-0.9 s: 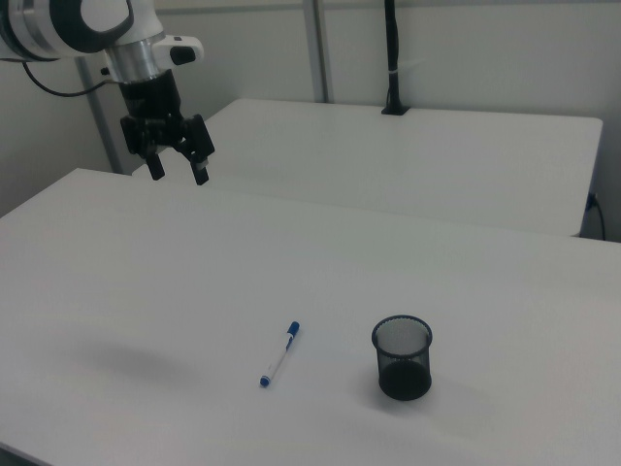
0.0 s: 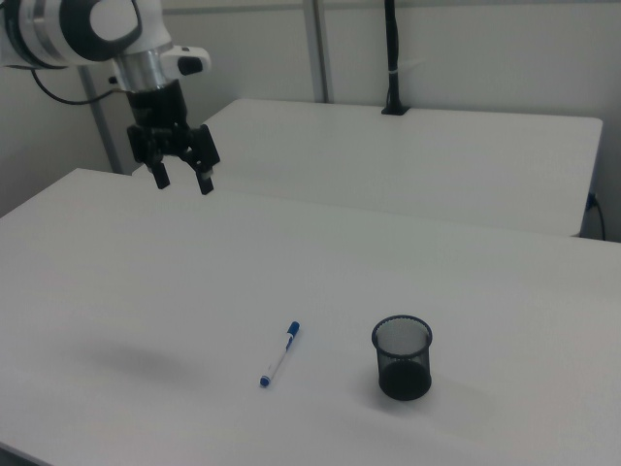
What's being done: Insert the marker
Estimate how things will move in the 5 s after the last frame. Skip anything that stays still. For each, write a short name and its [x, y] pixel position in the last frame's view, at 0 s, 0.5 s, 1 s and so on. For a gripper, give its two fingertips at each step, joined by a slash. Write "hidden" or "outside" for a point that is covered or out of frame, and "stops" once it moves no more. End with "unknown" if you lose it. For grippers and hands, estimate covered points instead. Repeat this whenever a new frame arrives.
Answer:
blue and white marker: [279, 354] [279, 354] [279, 354] [279, 354] [279, 354] [289, 335] [308, 317] [348, 305] [388, 292] [401, 303] [403, 322]
gripper: [207, 193]/[167, 188] [268, 232]/[223, 227] [298, 294]/[255, 288] [300, 329]/[272, 326] [296, 337]/[282, 335] [294, 337]/[286, 336] [321, 284]/[313, 283] [377, 243]/[369, 241] [411, 258]/[401, 256] [418, 270]/[407, 267] [424, 274]/[393, 267]

